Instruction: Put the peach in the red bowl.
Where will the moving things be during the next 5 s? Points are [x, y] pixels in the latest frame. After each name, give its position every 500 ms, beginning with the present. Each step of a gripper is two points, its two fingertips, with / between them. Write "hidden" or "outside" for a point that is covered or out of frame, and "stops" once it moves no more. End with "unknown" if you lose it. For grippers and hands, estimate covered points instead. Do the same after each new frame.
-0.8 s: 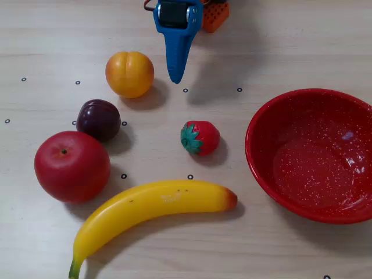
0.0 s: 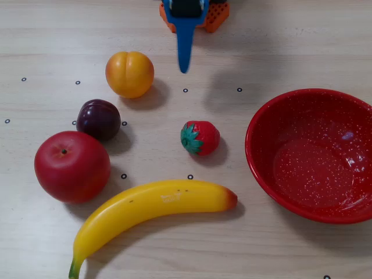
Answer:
yellow-orange peach: [130, 74] [130, 74] [130, 74] [130, 74] [130, 74] [130, 74] [130, 74] [133, 74] [137, 71] [141, 70] [135, 58]
blue robot gripper: [184, 72]/[184, 69] [155, 48]/[156, 45] [140, 56]/[136, 36] [138, 82]/[130, 46] [137, 97]/[127, 57] [134, 103]/[125, 63] [135, 105]/[126, 66] [136, 105]/[127, 68] [141, 102]/[130, 66] [146, 101]/[135, 66] [137, 93]/[129, 54]

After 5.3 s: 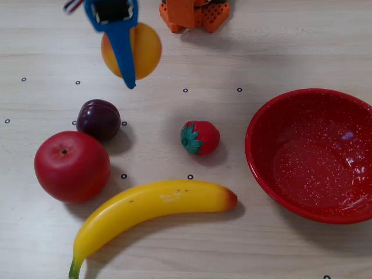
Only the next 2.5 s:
yellow-orange peach: [131, 51] [269, 32] [314, 151] [348, 177] stops
blue robot gripper: [131, 88]/[126, 46] [295, 63]/[229, 20] [350, 168]/[287, 130] [337, 149]/[278, 120] [213, 62]/[210, 60] [171, 57]/[172, 54]

